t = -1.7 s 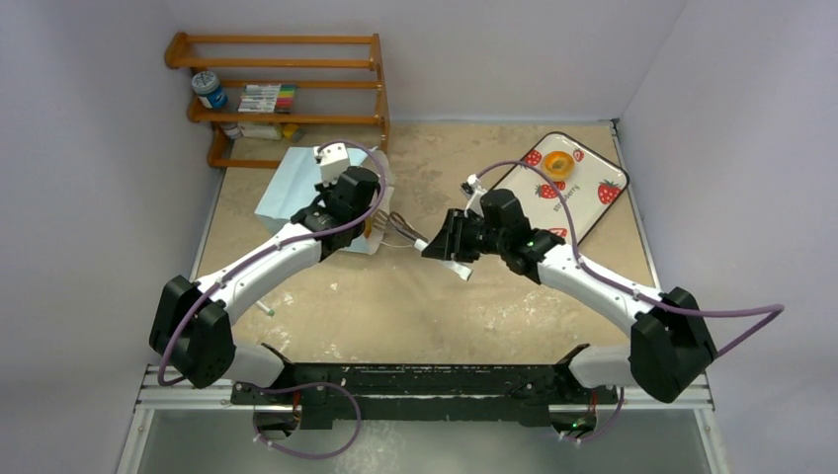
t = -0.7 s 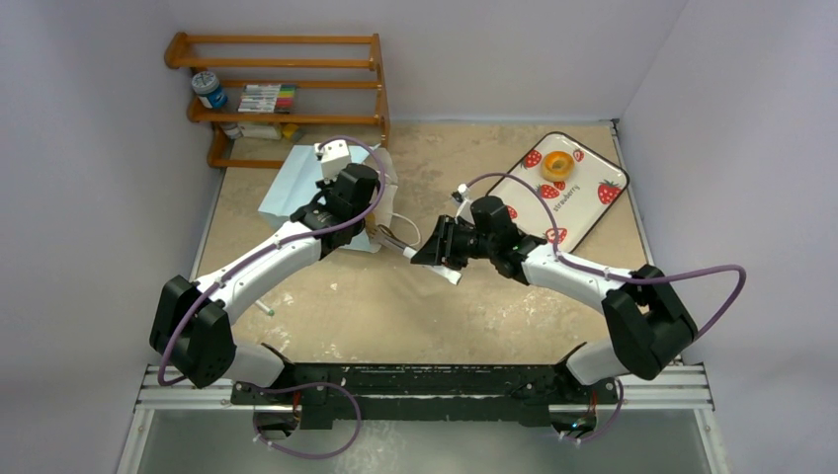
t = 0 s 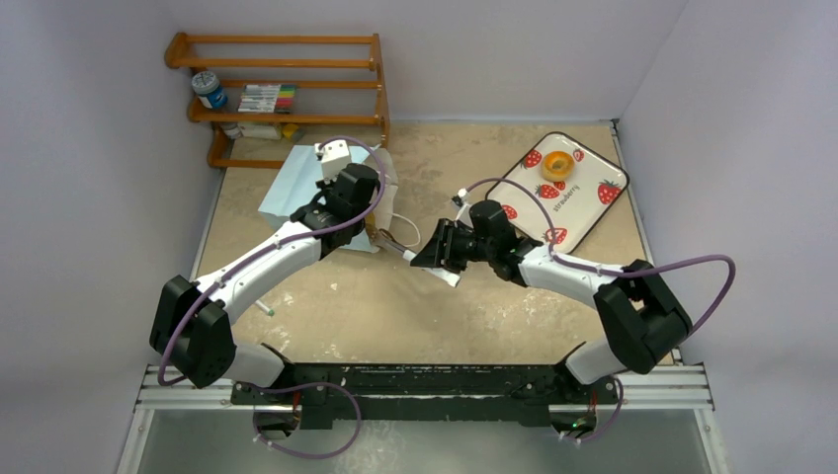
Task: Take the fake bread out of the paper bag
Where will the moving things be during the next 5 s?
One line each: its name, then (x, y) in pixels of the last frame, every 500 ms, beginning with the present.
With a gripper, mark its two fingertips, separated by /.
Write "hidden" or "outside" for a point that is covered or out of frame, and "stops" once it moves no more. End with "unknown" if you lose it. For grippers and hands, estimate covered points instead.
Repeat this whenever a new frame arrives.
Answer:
metal tongs with white handle: (410, 254) (409, 254) (409, 254) (413, 253) (434, 247) (480, 226) (542, 192) (575, 184) (569, 198) (566, 205) (552, 218)
brown bread slice: (364, 220) (364, 220) (364, 219) (369, 217) (395, 207) (457, 184) (545, 152) (594, 149) (592, 173) (590, 188) (588, 191)
robot's right gripper: (412, 263)/(421, 266) (406, 264)/(415, 268) (403, 265)/(408, 268) (412, 262)/(417, 264) (436, 259)/(441, 262) (457, 240)/(463, 243) (526, 189)/(531, 195) (572, 194)/(574, 201) (568, 205)/(571, 217) stops

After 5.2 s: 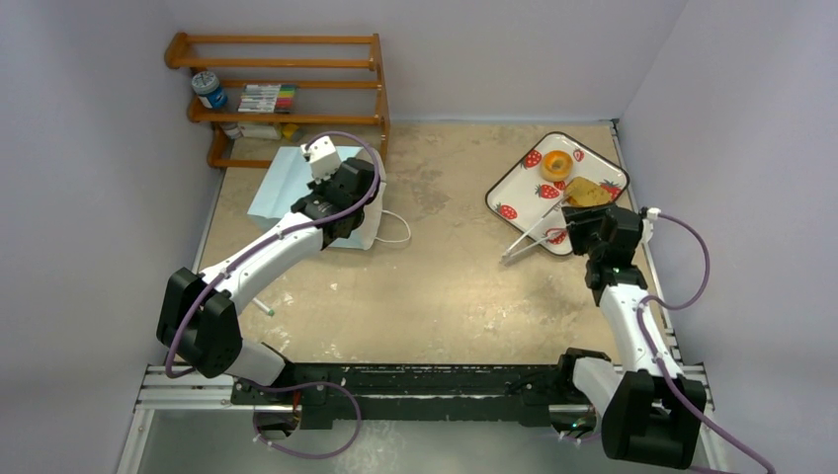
metal tongs with white handle: (542, 227) (542, 227) (542, 227) (543, 227) (544, 226) (545, 225) (543, 235) (524, 235) (508, 241) (462, 234) (420, 243)
brown bread slice: (588, 194) (587, 194) (588, 194) (589, 194) (589, 194) (585, 194) (575, 197) (558, 199) stops
robot's left gripper: (336, 192)/(338, 191) (340, 192)/(341, 191) (341, 190)/(343, 189) (341, 191)/(343, 190) (338, 190)/(340, 189) (339, 190)/(340, 189) (339, 191)/(341, 190) (339, 192)/(341, 191) (339, 193)/(340, 192) (348, 197)/(350, 197) (352, 201)/(353, 200)
robot's right gripper: (564, 209)/(568, 225) (548, 211)/(557, 232) (525, 219)/(538, 239) (522, 229)/(537, 249) (523, 234)/(534, 247) (523, 232)/(530, 242) (520, 243)/(527, 253) (502, 247)/(509, 257) (493, 256)/(500, 264) (455, 250)/(464, 252) (421, 265)/(429, 263)

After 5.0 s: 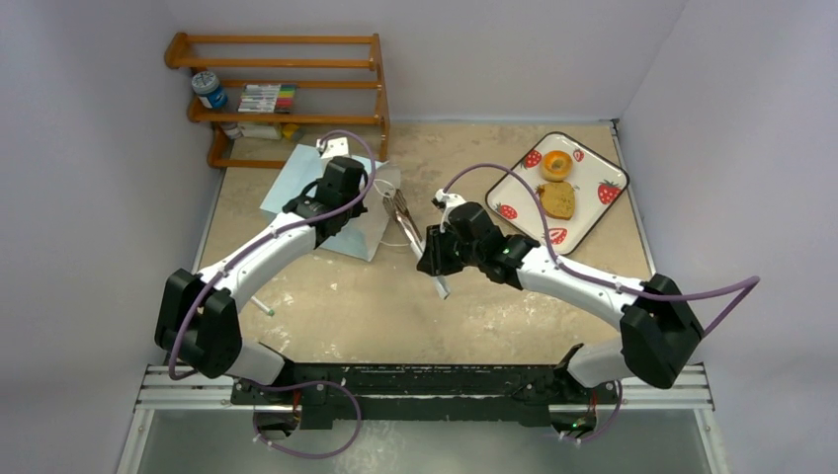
metal tongs with white handle: (418, 244) (392, 255) (389, 253) (385, 255) (384, 257) (386, 257) (386, 255) (387, 254) (384, 249) (381, 242) (376, 236)
robot's right gripper: (419, 266)/(427, 263) (396, 277)/(402, 274) (388, 281)/(393, 280) (388, 274)/(392, 277) (387, 270)/(389, 274) (392, 274)/(395, 278) (389, 267)/(392, 272) (391, 266)/(395, 270) (389, 259)/(393, 264) (387, 251)/(391, 256) (384, 244)/(387, 248)

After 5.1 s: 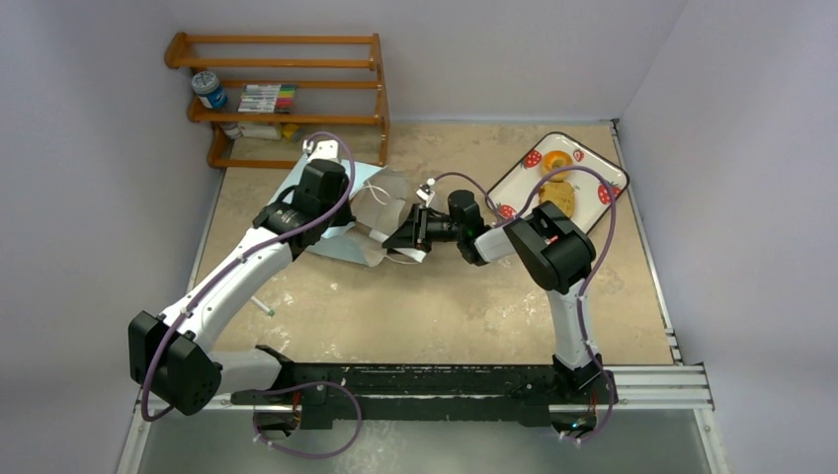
metal tongs with white handle: (375, 234) (385, 232) (398, 237) (421, 226) (465, 207) (524, 198) (556, 211) (568, 209) (576, 195) (573, 189) (560, 186)
long orange and white bread: (339, 210) (351, 200) (367, 192) (392, 171) (463, 153) (551, 152) (595, 182) (602, 185) stops
robot's left gripper: (346, 209)/(348, 208) (342, 200)/(344, 200) (337, 195)/(338, 195) (336, 195)/(338, 194) (338, 195)/(340, 195) (343, 195)/(344, 194) (348, 197)/(349, 196) (351, 194)/(352, 194) (356, 192)/(357, 192) stops
robot's right gripper: (384, 245)/(387, 249) (393, 242)/(398, 245) (404, 247)/(409, 249) (419, 238)/(425, 240) (455, 219)/(462, 222) (518, 207)/(525, 215) (542, 217)/(547, 228) (548, 209)/(552, 220) (555, 195)/(560, 208) (556, 194)/(562, 208) (561, 187)/(567, 201)

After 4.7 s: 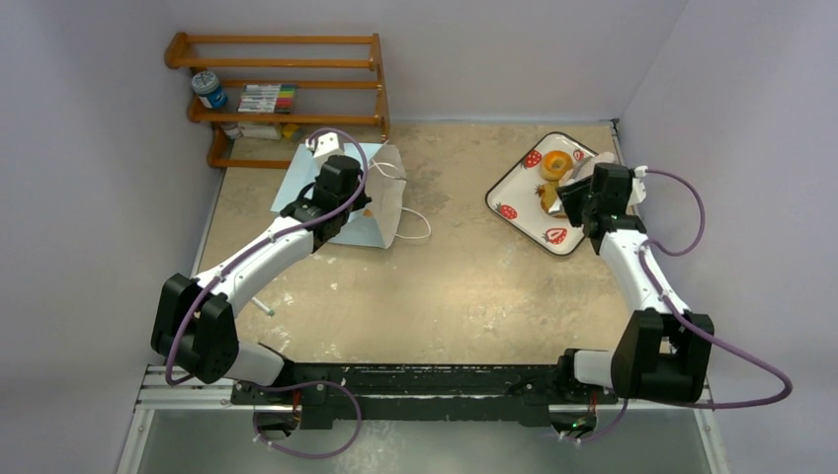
light blue paper bag: (340, 195) (342, 196) (343, 199) (343, 204) (334, 212) stops
metal tongs with white handle: (571, 187) (551, 184) (526, 185) (462, 210) (420, 231) (413, 259) (411, 271) (411, 268) (405, 268) (403, 263) (401, 257)
round orange bun: (363, 213) (364, 216) (365, 218) (364, 224) (356, 232) (355, 233) (357, 234) stops
robot's left gripper: (359, 190)/(360, 189) (360, 190)/(361, 189) (361, 194)/(362, 193) (359, 200)/(360, 200) (352, 209)/(353, 209) (347, 209)/(349, 209) (346, 209)/(347, 209) (349, 209)/(351, 209) (352, 210)/(353, 210) (355, 212)/(356, 212) (349, 208)/(350, 208)
robot's right gripper: (559, 190)/(565, 204) (560, 187)/(566, 200) (516, 192)/(524, 202) (459, 222)/(467, 227) (417, 246)/(425, 248) (416, 274)/(424, 274) (420, 283)/(426, 285) (415, 283)/(420, 286) (410, 282)/(415, 288) (403, 275)/(407, 280) (403, 272)/(407, 277)

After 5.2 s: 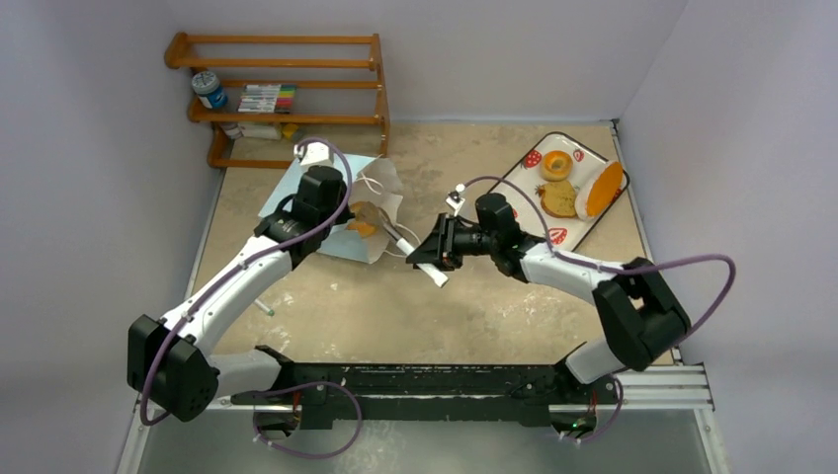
metal tongs with white handle: (406, 247) (444, 218) (508, 189) (535, 191) (525, 208) (530, 209) (536, 212) (540, 214) (541, 213) (510, 217) (467, 227)
round orange bun: (363, 219) (413, 186) (498, 159) (533, 166) (521, 184) (525, 188) (528, 192) (530, 195) stops
robot's left gripper: (342, 202)/(343, 202) (339, 191)/(340, 190) (340, 189)/(342, 189) (340, 188)/(342, 188) (342, 189)/(343, 188) (342, 190)/(344, 190) (341, 191)/(343, 191) (340, 191)/(341, 191) (342, 201)/(343, 200) (354, 210)/(355, 210) (356, 211)/(357, 211)
robot's right gripper: (408, 260)/(412, 264) (438, 238)/(444, 242) (511, 194)/(518, 201) (523, 197)/(530, 204) (517, 218)/(525, 224) (522, 218)/(530, 225) (529, 223)/(537, 230) (537, 223)/(546, 231) (536, 221)/(545, 227) (512, 228)/(520, 231) (463, 244)/(471, 244)

